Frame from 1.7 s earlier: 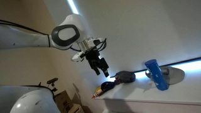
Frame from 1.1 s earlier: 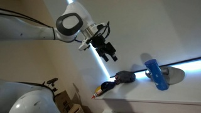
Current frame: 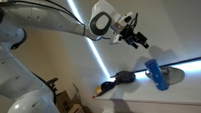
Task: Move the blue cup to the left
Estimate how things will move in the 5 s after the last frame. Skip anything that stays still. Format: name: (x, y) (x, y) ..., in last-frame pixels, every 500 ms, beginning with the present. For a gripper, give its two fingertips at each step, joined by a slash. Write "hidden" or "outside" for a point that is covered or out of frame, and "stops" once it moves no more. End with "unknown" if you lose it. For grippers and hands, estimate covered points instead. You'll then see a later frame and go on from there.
gripper: (148, 47)/(138, 48) (138, 50)/(128, 50) (139, 59)/(129, 57) (147, 67)/(136, 64) (152, 63)/(141, 61) (157, 58)/(146, 56) (157, 55)/(146, 55) (156, 53)/(146, 53) (153, 60)/(142, 58) (154, 60)/(144, 59) (155, 61)/(144, 60)

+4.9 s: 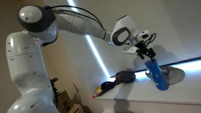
blue cylindrical cup: (156, 75) (157, 75) (157, 75) (158, 75) (160, 71) (152, 58) (124, 42) (119, 55) (115, 68) (116, 71) (117, 73)
gripper: (154, 61)/(144, 59) (156, 64)/(146, 62) (158, 68)/(148, 65) (157, 68)/(148, 65) (161, 62)/(151, 63) (151, 49)/(143, 52) (124, 35)/(117, 38) (108, 43)/(102, 44) (116, 61)/(110, 63) (120, 67)/(114, 69) (118, 67)/(112, 68)

